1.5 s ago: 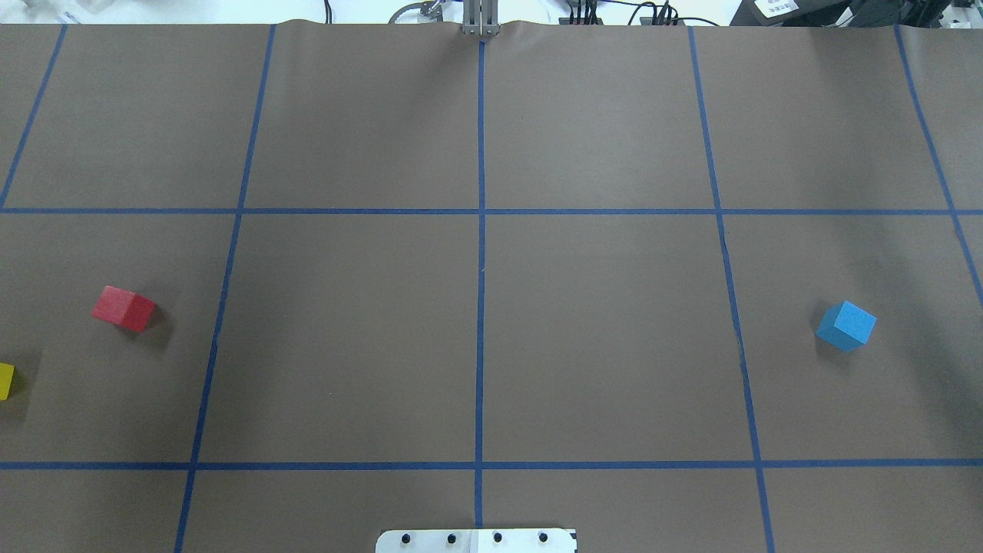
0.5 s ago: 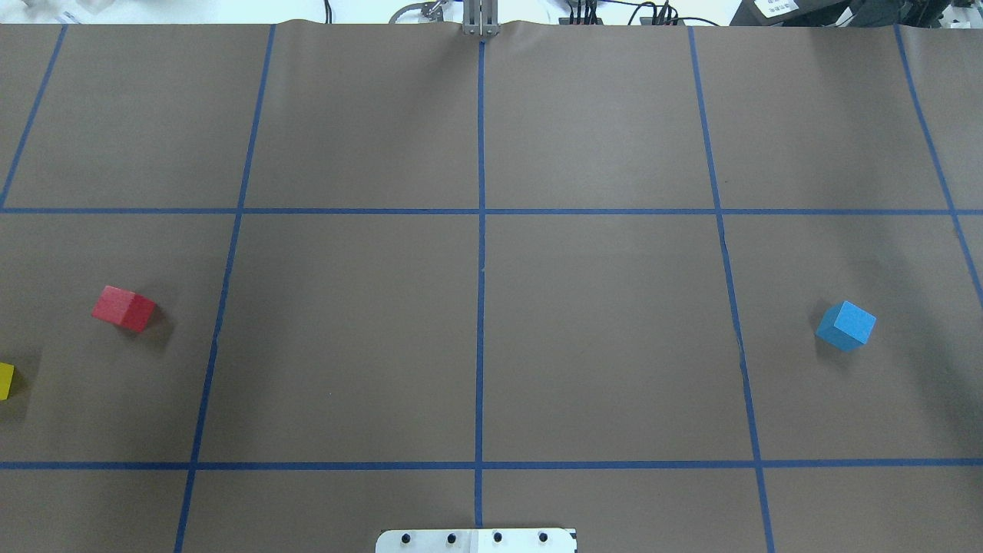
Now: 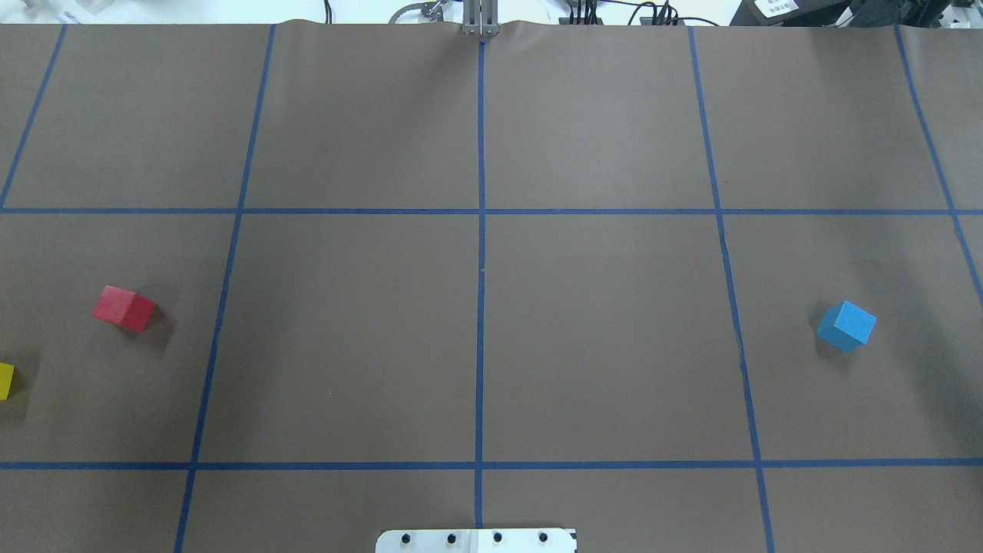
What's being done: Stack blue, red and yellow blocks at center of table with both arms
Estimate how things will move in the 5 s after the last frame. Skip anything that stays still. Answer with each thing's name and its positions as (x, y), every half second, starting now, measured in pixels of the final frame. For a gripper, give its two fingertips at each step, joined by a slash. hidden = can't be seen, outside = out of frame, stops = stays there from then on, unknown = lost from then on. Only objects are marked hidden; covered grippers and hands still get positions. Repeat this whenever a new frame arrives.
blue block: (846, 326) (846, 326) (846, 326) (846, 326) (846, 326) (846, 326) (848, 327) (848, 328) (843, 327) (788, 304) (669, 267)
robot's right gripper: outside (981, 247)/outside (903, 275)/(962, 281) (876, 303)/(935, 312) (851, 309)/(908, 331) (838, 315)/(894, 340) (828, 313)/(883, 339) (822, 313)/(873, 338) (825, 318)/(857, 333) (776, 294)/(807, 309) (648, 258)/(680, 270)

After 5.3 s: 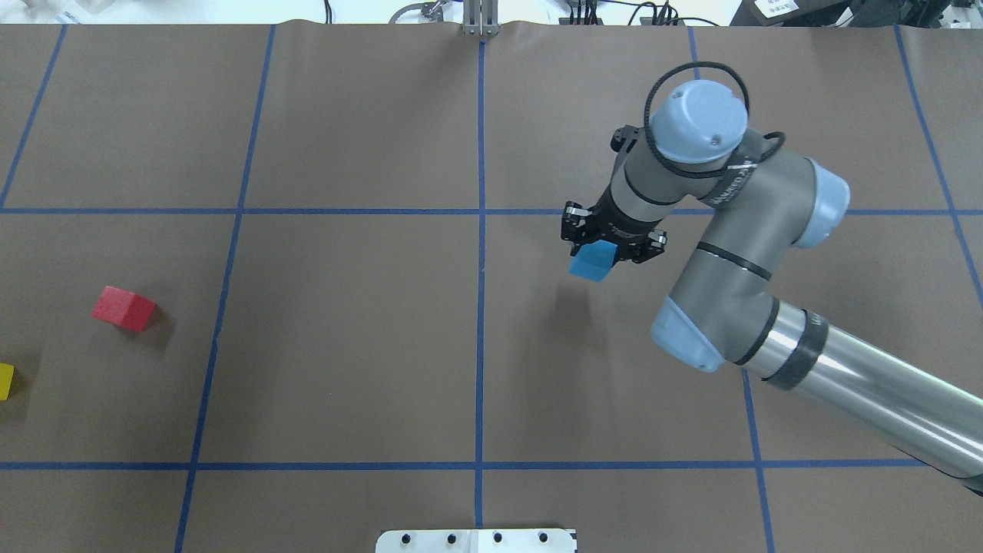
blue block: (594, 258) (519, 265) (497, 270) (487, 274) (483, 277) stops
robot's left gripper: outside outside outside outside outside outside outside outside outside outside outside/(1, 252)
robot's right gripper: (575, 251)/(607, 261) (500, 259)/(533, 264) (481, 267)/(513, 271) (468, 265)/(500, 270) (464, 272)/(496, 276) (466, 274)/(498, 278) (466, 277)/(498, 281) (467, 279)/(498, 282) (459, 277)/(504, 281) (465, 263)/(522, 269) (573, 260)/(631, 267)

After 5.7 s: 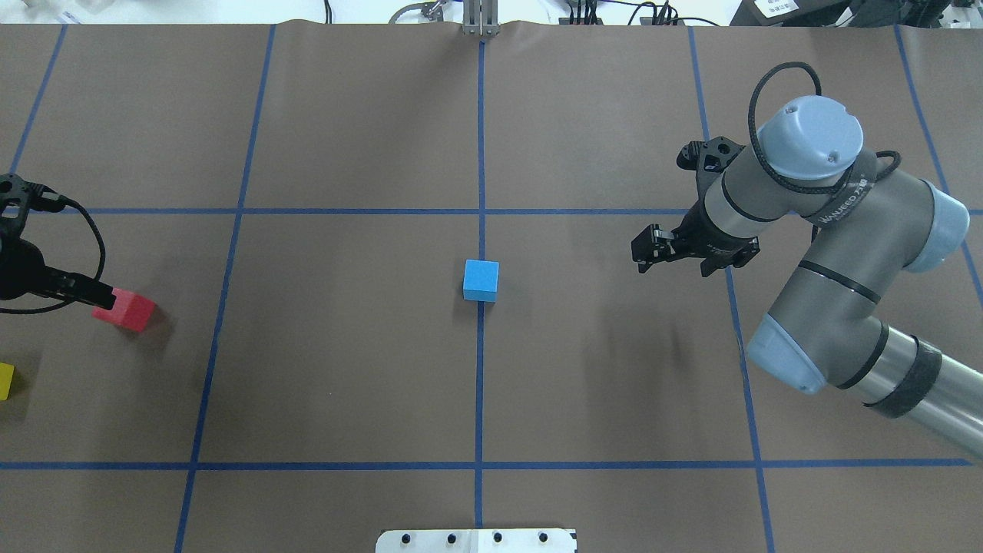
red block: (124, 309) (124, 309) (124, 309) (124, 309) (124, 309) (125, 309) (129, 308) (192, 277) (258, 250) (341, 249) (425, 248)
robot's left gripper: (53, 291)/(111, 303) (83, 293)/(132, 314) (96, 291)/(143, 314) (96, 295)/(146, 314) (97, 299)/(147, 316) (98, 300)/(146, 316) (111, 303)/(140, 313) (138, 281)/(172, 289) (246, 247)/(284, 249) (360, 231)/(397, 231) (440, 241)/(476, 241)
robot's right gripper: (642, 268)/(699, 271) (660, 270)/(717, 272) (661, 270)/(718, 272) (660, 270)/(717, 272) (661, 270)/(718, 271) (662, 269)/(719, 271) (663, 269)/(720, 270) (668, 269)/(725, 271) (726, 265)/(783, 265) (826, 252)/(883, 249) (849, 252)/(905, 249)

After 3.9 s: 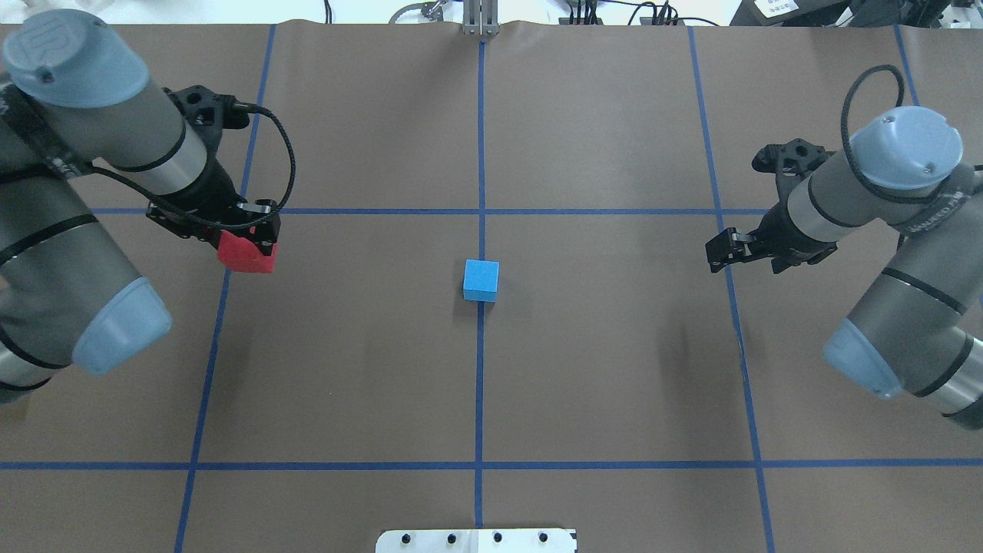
red block: (247, 250) (331, 249) (414, 248) (474, 249) (476, 256) (478, 263) stops
robot's left gripper: (229, 247)/(268, 250) (348, 233)/(386, 234) (433, 239)/(468, 239) (458, 248)/(492, 249) (460, 252)/(494, 255) (463, 262)/(497, 265) stops
robot's right gripper: (715, 267)/(771, 267) (820, 253)/(876, 249) (848, 252)/(904, 249) stops

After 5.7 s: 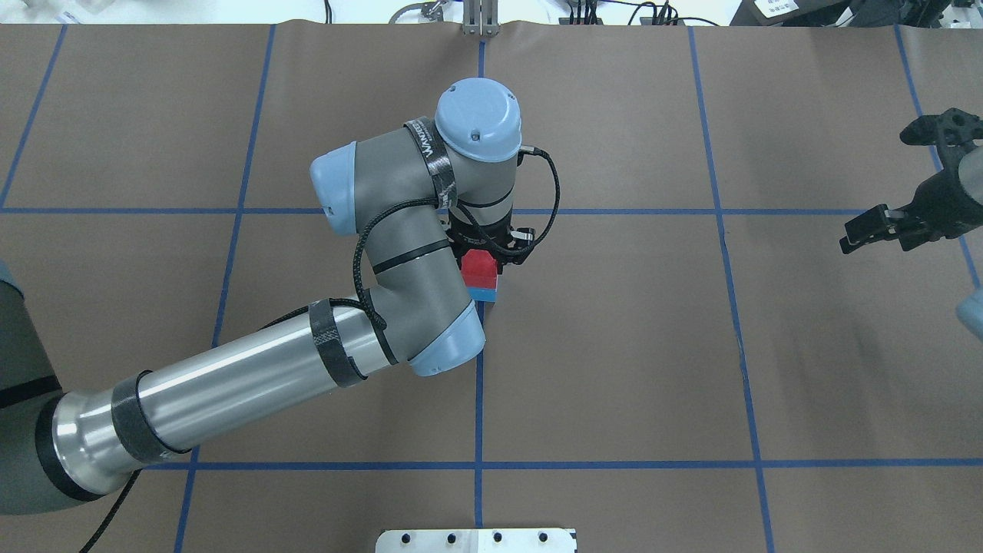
robot's left gripper: (464, 265)/(498, 269) (464, 265)/(498, 269) (459, 264)/(506, 269) (453, 261)/(513, 268) (371, 273)/(435, 280) (157, 301)/(222, 314) (7, 307)/(66, 319) outside/(6, 322) outside outside outside/(0, 374)

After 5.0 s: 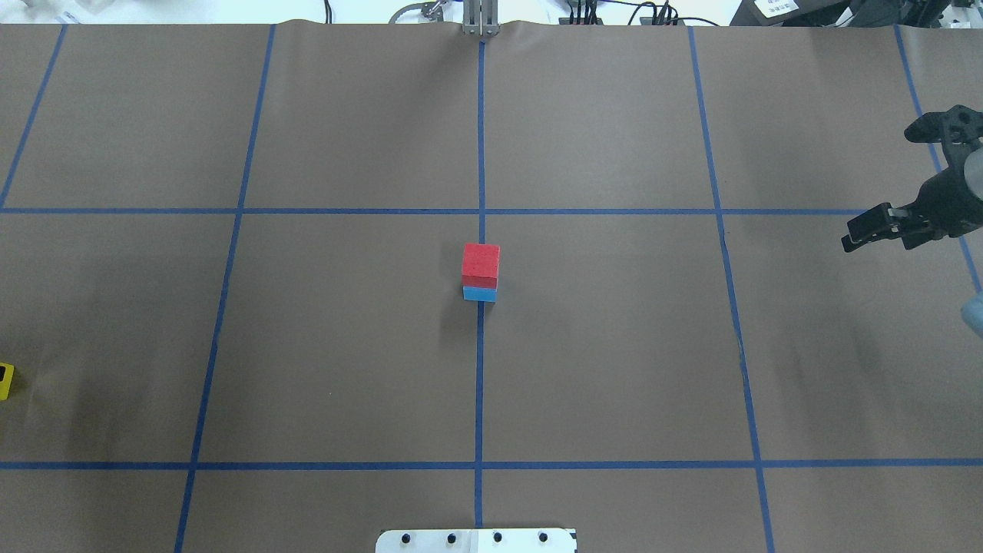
yellow block: (2, 381) (2, 381) (11, 378) (141, 331) (297, 274) (406, 234) (458, 216) (468, 233) (478, 244) stops
robot's left gripper: outside/(0, 375) outside/(3, 378) outside/(9, 382) (88, 313)/(122, 313) (281, 260)/(319, 263) (407, 220)/(443, 226) (444, 208)/(479, 217) (453, 230)/(488, 236) (462, 243)/(498, 247) stops

